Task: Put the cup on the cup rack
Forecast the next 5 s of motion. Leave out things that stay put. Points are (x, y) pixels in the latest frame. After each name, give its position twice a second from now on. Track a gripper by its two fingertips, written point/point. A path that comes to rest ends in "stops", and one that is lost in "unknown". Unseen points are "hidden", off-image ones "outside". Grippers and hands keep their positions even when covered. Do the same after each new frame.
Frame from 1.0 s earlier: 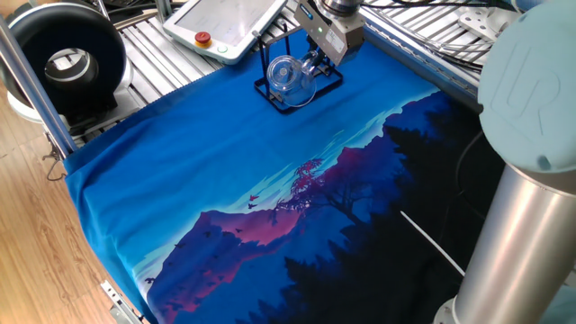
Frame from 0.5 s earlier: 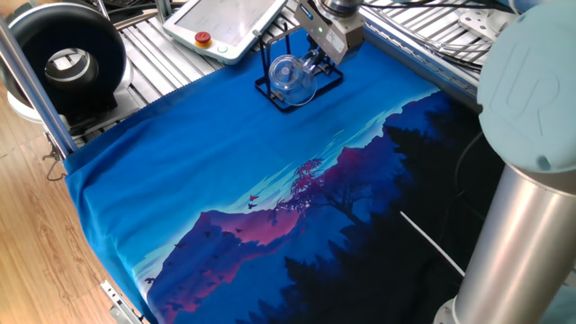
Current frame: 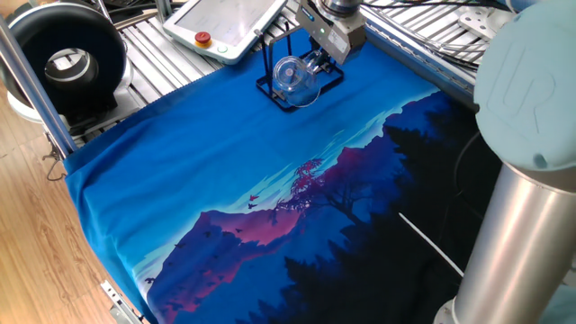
clear glass cup with handle: (296, 81) (307, 79) stops
gripper: (318, 64)/(312, 58) (327, 62)/(313, 50) (324, 54)/(303, 38) (324, 53)/(302, 39) (313, 45)/(293, 31) (312, 47)/(294, 33) (314, 51)/(297, 37) (301, 66)/(290, 50) (284, 76)/(286, 65) (258, 79)/(261, 78) (250, 81)/(252, 80)

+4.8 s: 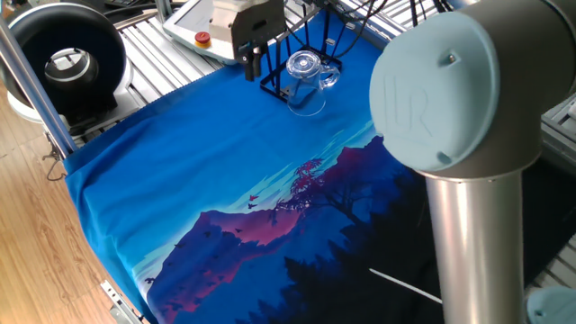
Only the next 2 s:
gripper: (254, 81)/(256, 79) (246, 79)/(249, 78) (258, 81)/(260, 80) (266, 81)/(268, 80) (259, 86)/(262, 84)

